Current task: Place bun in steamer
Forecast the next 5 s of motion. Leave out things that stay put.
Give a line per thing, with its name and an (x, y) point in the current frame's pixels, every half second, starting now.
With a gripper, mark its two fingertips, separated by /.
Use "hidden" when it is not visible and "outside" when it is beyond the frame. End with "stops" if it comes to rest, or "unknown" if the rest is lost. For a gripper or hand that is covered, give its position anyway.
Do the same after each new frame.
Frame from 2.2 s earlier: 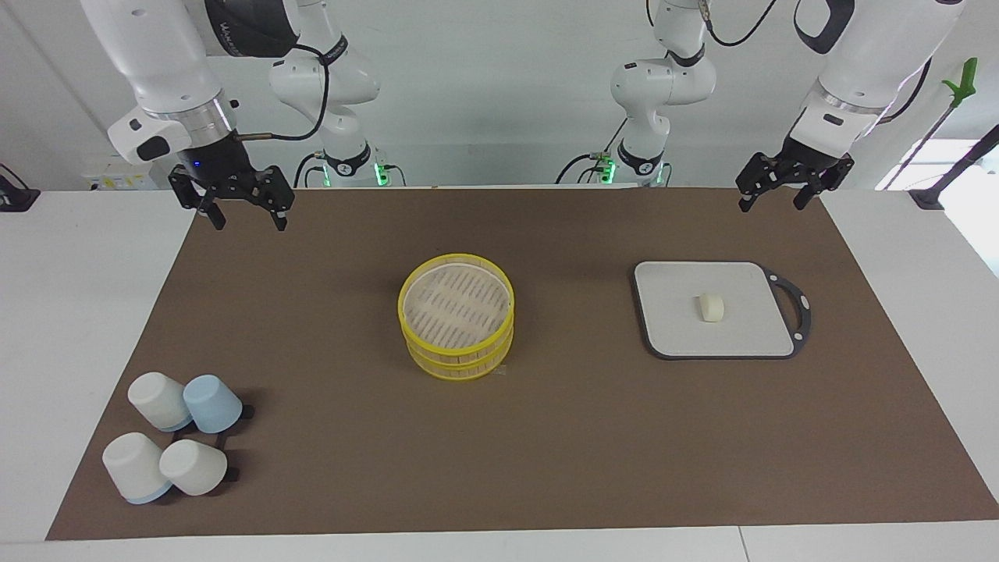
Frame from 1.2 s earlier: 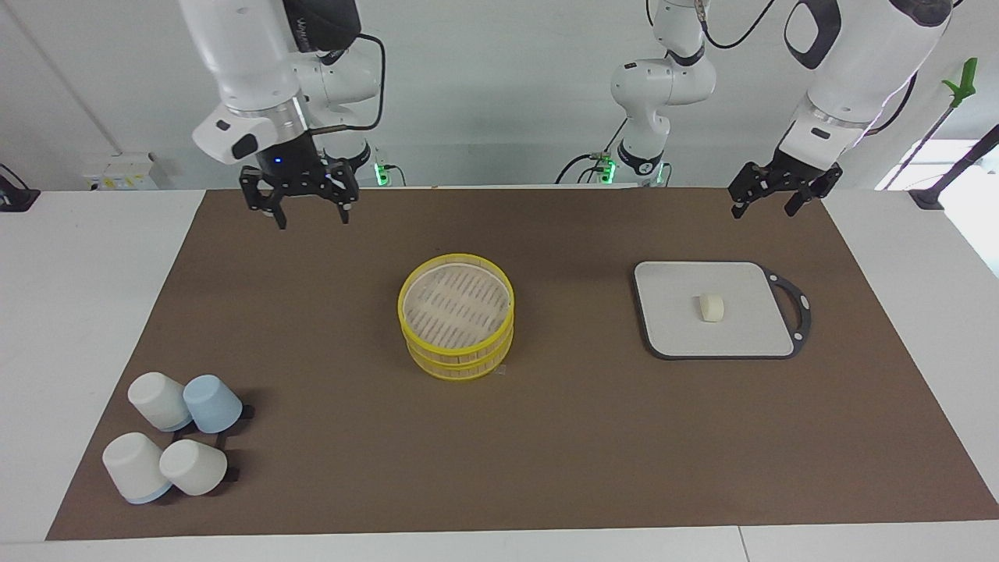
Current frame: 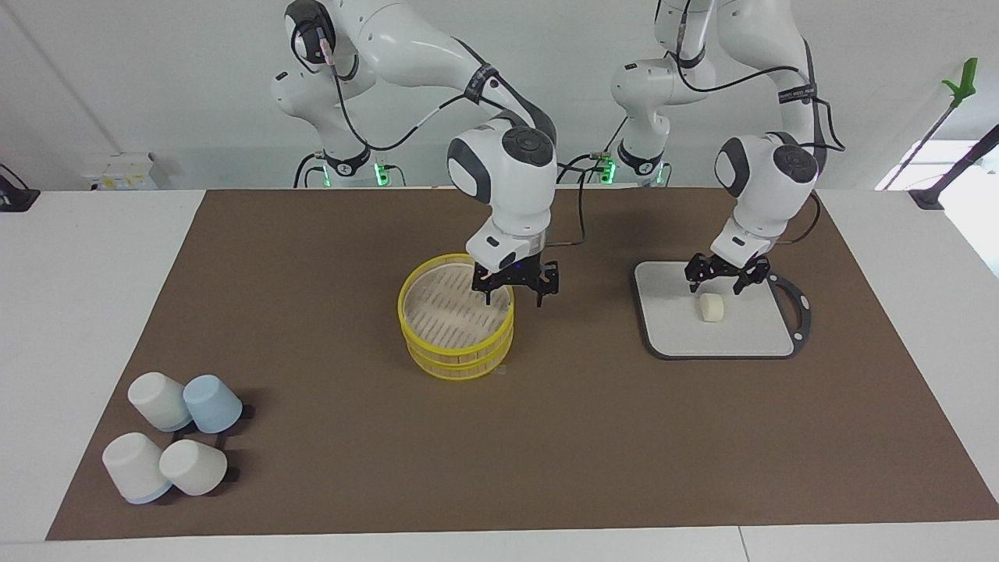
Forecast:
yellow-rimmed steamer lid: (456, 308) (456, 308) (456, 308) (456, 308) (454, 307) (449, 303) (395, 306) (296, 335) (225, 338) stops
small white bun: (710, 308) (710, 308) (710, 308) (710, 308) (715, 307) (739, 288) (752, 247) (666, 255) (539, 288) (483, 313) (469, 327)
robot's left gripper: (694, 291)/(735, 292) (693, 309)/(733, 310) (690, 312)/(730, 313) (693, 310)/(728, 312) (707, 314)/(717, 315) (731, 293)/(741, 293) (750, 249)/(761, 249) (653, 259)/(664, 258) (529, 292)/(538, 292) (475, 318)/(484, 317) (462, 330)/(473, 329)
robot's right gripper: (490, 303)/(536, 305) (486, 307)/(531, 305) (490, 300)/(530, 295) (494, 300)/(518, 297) (506, 299)/(510, 298) (503, 295)/(508, 294) (455, 296)/(460, 295) (363, 319)/(368, 318) (291, 315)/(297, 314) stops

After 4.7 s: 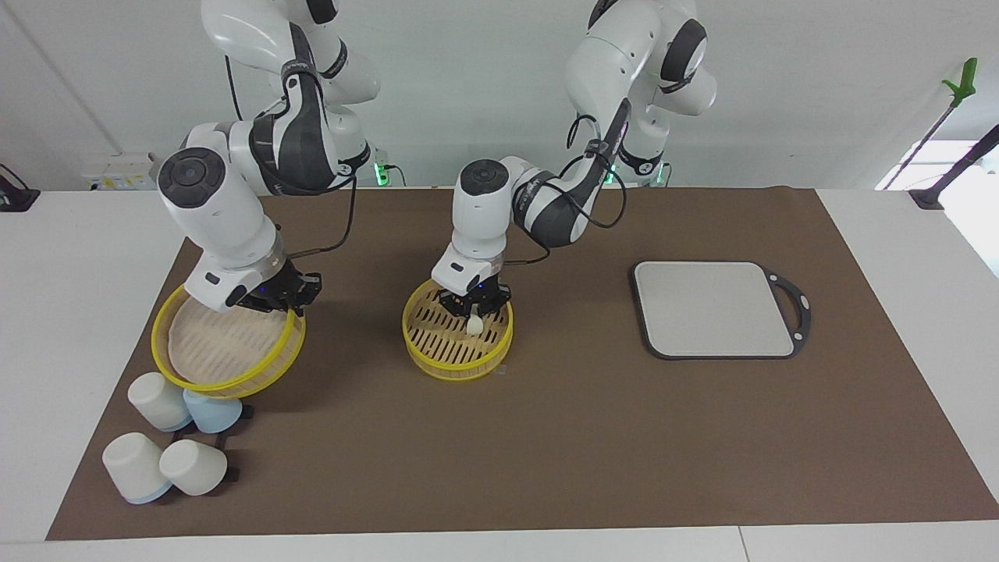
yellow-rimmed steamer lid: (228, 334) (229, 334) (231, 334) (300, 330) (369, 327) (436, 323) (449, 319) (457, 315) stops
robot's left gripper: (466, 327)/(476, 326) (454, 329)/(477, 326) (446, 322)/(489, 316) (523, 295)/(571, 284) (635, 288)/(684, 277) (739, 268)/(790, 261) (755, 251)/(806, 245) (745, 240)/(794, 236) (741, 230)/(791, 226) (736, 231)/(783, 228) (735, 231)/(783, 228)
robot's right gripper: (295, 314)/(299, 313) (296, 313)/(301, 312) (298, 313)/(303, 312) (320, 311)/(325, 310) (433, 296)/(438, 296) (490, 317)/(494, 316) (502, 314)/(506, 314) (515, 309)/(519, 309) stops

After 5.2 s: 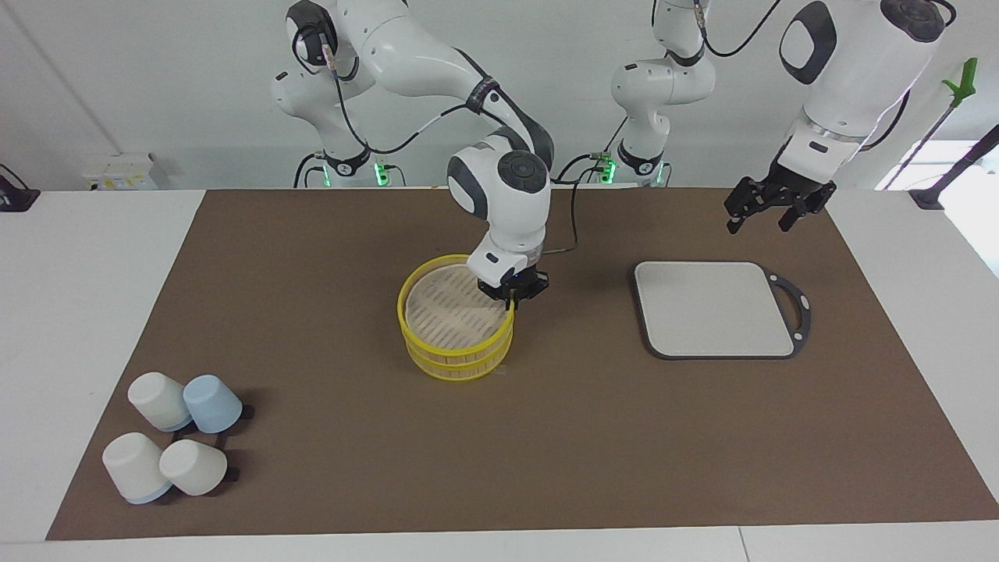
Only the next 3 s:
robot's right gripper: (508, 308)/(514, 308) (488, 309)/(525, 309) (350, 293)/(401, 301) (245, 243)/(299, 249) (247, 230)/(300, 234) (227, 237)/(280, 242) (227, 238)/(281, 242)

